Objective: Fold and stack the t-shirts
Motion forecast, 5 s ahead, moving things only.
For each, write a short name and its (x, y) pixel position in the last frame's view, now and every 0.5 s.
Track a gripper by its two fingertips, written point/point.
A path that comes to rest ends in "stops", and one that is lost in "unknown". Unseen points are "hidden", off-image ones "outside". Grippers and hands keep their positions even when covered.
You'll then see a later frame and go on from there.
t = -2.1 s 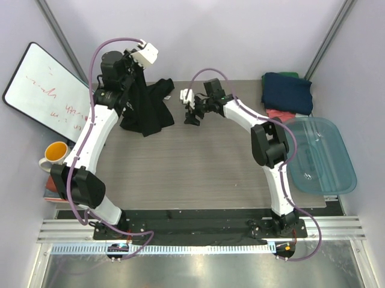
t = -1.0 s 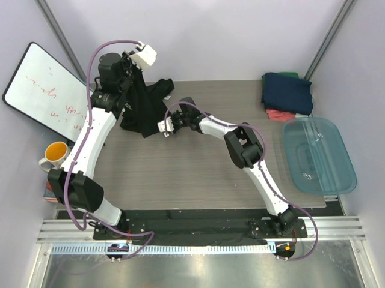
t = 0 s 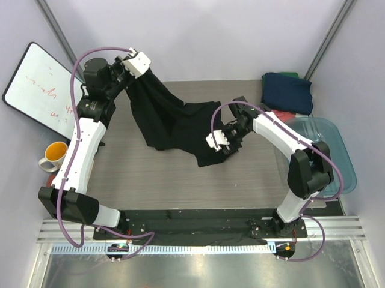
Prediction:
robot's left gripper: (127, 64)/(127, 64) (131, 64)/(131, 64) (132, 65)/(132, 65) (132, 65)/(132, 65) (132, 64)/(132, 64) (132, 63)/(132, 63) (132, 62)/(132, 62) (134, 61)/(134, 61) stops
robot's right gripper: (225, 149)/(219, 139) (212, 146)/(206, 135) (205, 159)/(200, 152) (204, 159)/(200, 152) (202, 155)/(202, 155) (202, 150)/(202, 150) (202, 140)/(202, 139) (203, 138)/(203, 137) (206, 142)/(204, 138) (208, 159)/(205, 155) (205, 157)/(203, 153)

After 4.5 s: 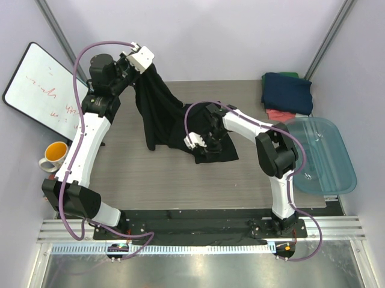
black floral t-shirt: (179, 121) (179, 120) (180, 120) (180, 121) (180, 121) (180, 121) (178, 119) (191, 107) (199, 100) (202, 105) (207, 111)
robot's left gripper: (135, 61)/(135, 61) (135, 61)/(135, 61) (135, 61)/(135, 61) (137, 61)/(137, 61) (137, 61)/(137, 61) (137, 61)/(137, 61) (136, 62)/(136, 62) (135, 67)/(135, 67) (136, 62)/(136, 62) (127, 74)/(127, 74) (107, 46)/(107, 46)
robot's right gripper: (208, 159)/(205, 155) (205, 157)/(203, 153) (204, 154)/(203, 150) (206, 152)/(206, 152) (207, 154)/(205, 151) (206, 156)/(204, 154) (208, 146)/(208, 146) (265, 45)/(265, 45) (290, 3)/(290, 3) (292, 22)/(292, 22) (329, 3)/(329, 3)

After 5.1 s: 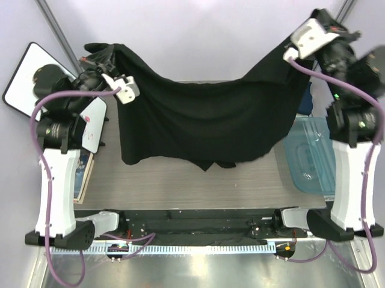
black floral t-shirt: (208, 112) (199, 48) (203, 46) (217, 116) (210, 138) (206, 144) (205, 144) (204, 144) (203, 144) (202, 142) (201, 139)
robot's left gripper: (112, 48)/(112, 48) (114, 11)/(114, 11) outside (138, 135)/(138, 135) (140, 152)/(140, 152) (140, 145)/(138, 154) (141, 125)/(141, 125) (142, 115)/(142, 115) (144, 124)/(144, 124) (141, 114)/(141, 114) (143, 96)/(143, 96)
robot's right gripper: (318, 8)/(318, 8) outside outside (268, 134)/(268, 134) (267, 150)/(267, 150) (266, 158)/(265, 141) (250, 120)/(250, 120) (247, 108)/(247, 108) (241, 108)/(241, 108) (244, 105)/(244, 105) (243, 85)/(243, 85)

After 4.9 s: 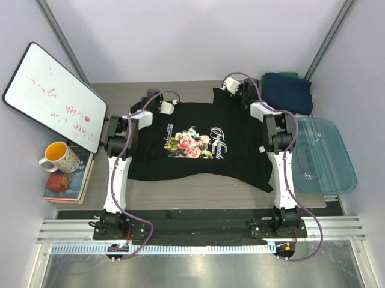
black floral t-shirt: (201, 139) (201, 139) (201, 139) (201, 139) (200, 134) (198, 119) stops
robot's left gripper: (142, 99)/(142, 99) (137, 83)/(138, 86) (136, 101)/(136, 101) (140, 117)/(140, 117) (137, 114)/(137, 114) (132, 97)/(132, 98) (117, 79)/(122, 90) (132, 136)/(131, 145) (131, 143)/(130, 151) (124, 153)/(123, 160) (122, 147)/(122, 154)
robot's right gripper: (243, 89)/(243, 89) (248, 77)/(252, 72) (245, 99)/(245, 99) (243, 120)/(243, 120) (244, 114)/(244, 114) (246, 100)/(248, 95) (249, 106)/(252, 93) (264, 145)/(267, 137) (267, 158)/(268, 151) stops

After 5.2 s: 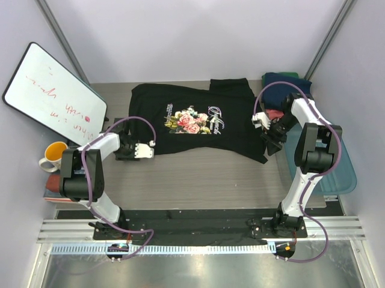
black floral t-shirt: (198, 118) (198, 118) (198, 118) (198, 118) (198, 118) (198, 118) (198, 116) (196, 119) (196, 124) (197, 129) (197, 130)
robot's left gripper: (124, 152)/(124, 159) (124, 151)/(124, 151) (124, 151)/(124, 151) (124, 151)/(124, 151) (124, 152)/(124, 152) (124, 151)/(124, 151) (122, 139)/(122, 139) (119, 140)/(119, 140) (117, 149)/(117, 149) (117, 155)/(117, 155) (119, 158)/(119, 158)
robot's right gripper: (268, 155)/(270, 147) (269, 155)/(271, 147) (268, 163)/(269, 156) (266, 160)/(267, 154) (266, 164)/(266, 162) (268, 154)/(268, 154) (272, 130)/(272, 130) (276, 128)/(276, 128) (274, 149)/(274, 149) (263, 164)/(263, 164) (262, 162)/(262, 162)

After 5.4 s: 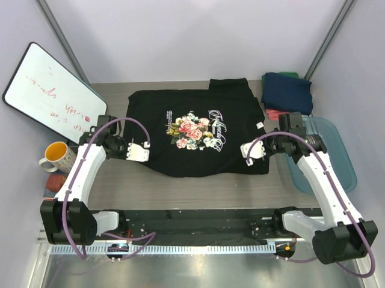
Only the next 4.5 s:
black floral t-shirt: (197, 130) (198, 125) (198, 122) (198, 119) (199, 112) (202, 91) (201, 65) (195, 59) (192, 64) (190, 67)
robot's left gripper: (120, 151)/(120, 151) (120, 141)/(120, 141) (119, 127)/(119, 127) (118, 122)/(118, 122) (117, 118)/(117, 118) (118, 71)/(118, 71) outside (92, 33)/(92, 33) (80, 18)/(80, 18) (45, 4)/(45, 4)
robot's right gripper: (261, 139)/(261, 139) (264, 118)/(264, 118) (266, 105)/(266, 105) (267, 92)/(267, 92) (271, 79)/(271, 79) (291, 34)/(291, 34) outside outside outside outside

